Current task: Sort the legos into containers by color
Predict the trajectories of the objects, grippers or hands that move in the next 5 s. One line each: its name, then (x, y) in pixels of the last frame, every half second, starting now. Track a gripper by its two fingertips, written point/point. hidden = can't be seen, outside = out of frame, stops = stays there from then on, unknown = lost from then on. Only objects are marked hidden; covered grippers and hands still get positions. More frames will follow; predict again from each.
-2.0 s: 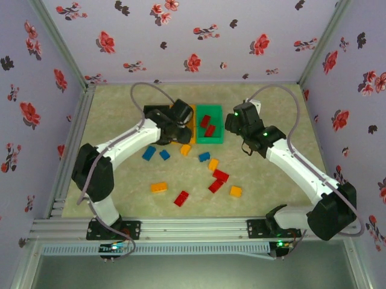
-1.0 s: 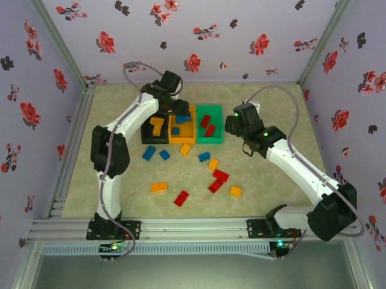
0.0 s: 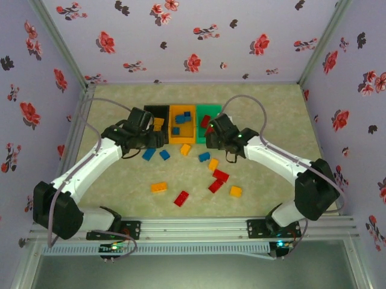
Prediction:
orange lego brick: (213, 164) (213, 164) (213, 164) (213, 164) (213, 164) hidden hidden hidden (158, 125) stops
robot's left gripper: (143, 140)/(160, 139) (142, 141)/(158, 139) (142, 141)/(158, 140) (141, 141)/(158, 140) (141, 141)/(158, 140) (139, 140)/(156, 139) (135, 142)/(152, 141) (131, 144)/(148, 142) (130, 144)/(148, 143) (131, 145)/(149, 144) (134, 151)/(150, 150)
robot's right gripper: (211, 140)/(225, 140) (208, 151)/(222, 152) (209, 157)/(221, 158) (209, 159)/(220, 160) (210, 162)/(219, 162) (208, 158)/(214, 158) (182, 129)/(189, 129) (152, 116)/(158, 116) (153, 116)/(165, 117) (174, 114)/(187, 115) (199, 112)/(213, 115)

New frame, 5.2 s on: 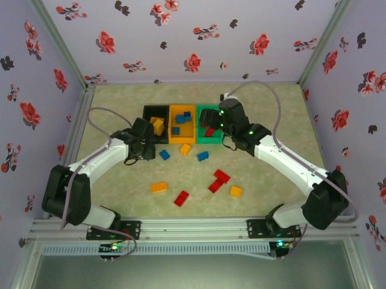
long blue lego brick: (149, 153) hidden hidden hidden hidden (181, 125) (186, 129) stops
robot's left gripper: (135, 154)/(150, 153) (141, 155)/(152, 155) (144, 155)/(150, 155) (145, 150)/(152, 150) (162, 127)/(169, 127) (175, 121)/(188, 120) (166, 122)/(180, 122) (148, 140)/(163, 140) (144, 141)/(159, 140) stops
robot's right gripper: (205, 113)/(219, 115) (213, 114)/(228, 116) (216, 114)/(231, 117) (216, 115)/(231, 118) (216, 115)/(231, 118) (217, 116)/(233, 118) (216, 118)/(232, 121) (202, 145)/(218, 143) (197, 153)/(212, 149) (197, 155)/(210, 152) (199, 155)/(209, 153)

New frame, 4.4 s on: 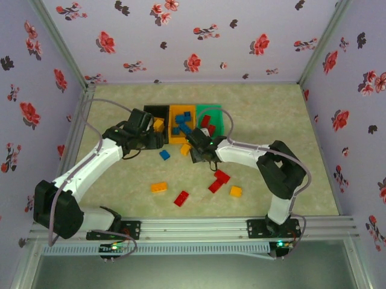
robot's left gripper: (144, 141)/(159, 140) (143, 141)/(159, 140) (143, 141)/(159, 140) (143, 141)/(158, 140) (143, 141)/(158, 140) (143, 144)/(158, 143) (146, 168)/(162, 167) (145, 189)/(165, 184) (148, 190)/(167, 185) (152, 189)/(168, 186) (152, 183)/(165, 181)
robot's right gripper: (197, 155)/(211, 151) (199, 156)/(209, 153) (197, 152)/(206, 150) (186, 135)/(196, 133) (179, 115)/(194, 113) (190, 124)/(206, 123) (201, 120)/(219, 120) stops

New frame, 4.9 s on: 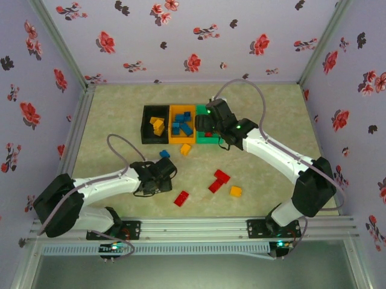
long red lego brick: (222, 176) (222, 176) (222, 176) (222, 176) (222, 176) (222, 176) (222, 176) (222, 176) (224, 176) (227, 176) (226, 167)
robot's left gripper: (153, 187)/(166, 185) (143, 150)/(157, 147) (143, 117)/(156, 115) (145, 114)/(163, 112) (141, 115)/(159, 113) (138, 129)/(156, 127) (135, 137)/(154, 135) stops
robot's right gripper: (201, 120)/(219, 120) (202, 119)/(221, 120) (206, 119)/(226, 119) (209, 120)/(228, 120) (209, 120)/(228, 121) (211, 134)/(230, 133) (216, 169)/(233, 164) (216, 176)/(232, 171) (219, 173)/(232, 170) (223, 172)/(233, 170) (224, 172)/(230, 171)

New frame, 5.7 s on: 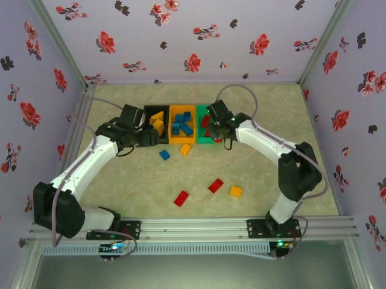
long red lego brick: (217, 135) (214, 125) (212, 121) stops
robot's left gripper: (135, 140)/(154, 138) (135, 145)/(155, 144) (138, 148)/(157, 147) (149, 150)/(168, 150) (168, 149)/(184, 152) (177, 148)/(191, 152) (182, 147)/(192, 149) (184, 149)/(189, 150) (180, 145)/(185, 147) (154, 129)/(160, 130) (144, 120)/(154, 120)
robot's right gripper: (215, 132)/(220, 132) (212, 115)/(221, 115) (214, 121)/(227, 121) (225, 124)/(240, 127) (231, 126)/(247, 129) (236, 126)/(252, 130) (237, 127)/(253, 131) stops

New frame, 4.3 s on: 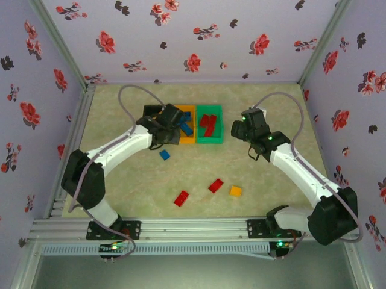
square orange lego brick: (236, 191) (236, 191) (236, 191) (236, 191) hidden hidden hidden hidden hidden hidden (151, 125)
robot's left gripper: (168, 135)/(174, 136) (146, 122)/(152, 122) (142, 120)/(157, 120) (139, 125)/(155, 125) (135, 131)/(151, 130) (135, 132)/(151, 130) (135, 133)/(151, 131) (135, 133)/(151, 131) (135, 136)/(151, 134) (131, 137)/(147, 135) (130, 140)/(147, 138)
robot's right gripper: (238, 127)/(255, 131) (239, 127)/(256, 131) (240, 129)/(256, 132) (238, 148)/(254, 150) (228, 179)/(244, 181) (229, 188)/(245, 191) (230, 188)/(243, 191) (230, 185)/(239, 187) (201, 138)/(209, 138) (159, 116)/(167, 116) (156, 113)/(168, 114)

